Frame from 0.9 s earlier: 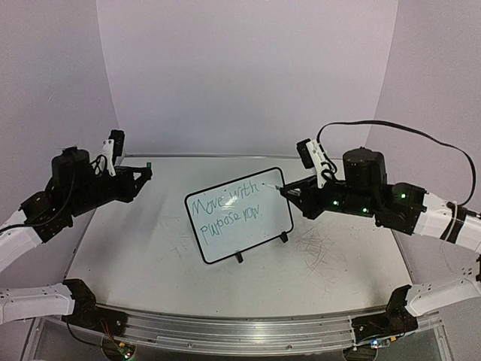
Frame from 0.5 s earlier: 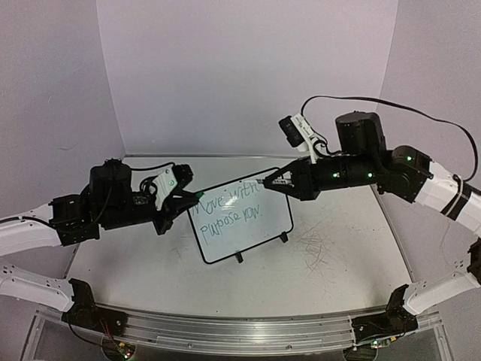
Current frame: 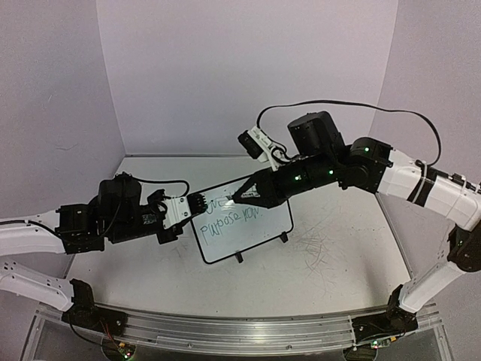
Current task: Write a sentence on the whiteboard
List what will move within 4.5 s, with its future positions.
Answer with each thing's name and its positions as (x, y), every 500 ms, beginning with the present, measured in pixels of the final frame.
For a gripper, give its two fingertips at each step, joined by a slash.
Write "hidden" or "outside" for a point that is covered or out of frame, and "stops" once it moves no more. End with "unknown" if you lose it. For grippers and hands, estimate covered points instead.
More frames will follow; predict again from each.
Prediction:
white marker pen: (243, 196) (236, 199) (228, 202) (220, 205) hidden hidden (264, 228) (332, 203) (329, 220) (325, 237)
green marker cap: hidden hidden hidden hidden hidden hidden (250, 228) (322, 197) (322, 210) (322, 222)
robot's left gripper: (198, 208)/(199, 211) (196, 209)/(197, 213) (196, 209)/(197, 212) (197, 209)/(198, 213) (194, 226)/(195, 230) (209, 228)/(209, 228) (179, 193)/(194, 214) (158, 179)/(186, 186) (165, 179)/(192, 183) (137, 131)/(168, 130)
robot's right gripper: (235, 199)/(236, 198) (229, 202)/(231, 201) (226, 204)/(227, 204) (215, 206)/(216, 206) (207, 225)/(209, 224) (193, 248)/(194, 248) (267, 221)/(269, 221) (329, 216)/(331, 217) (324, 234)/(329, 235) (332, 181)/(358, 188)

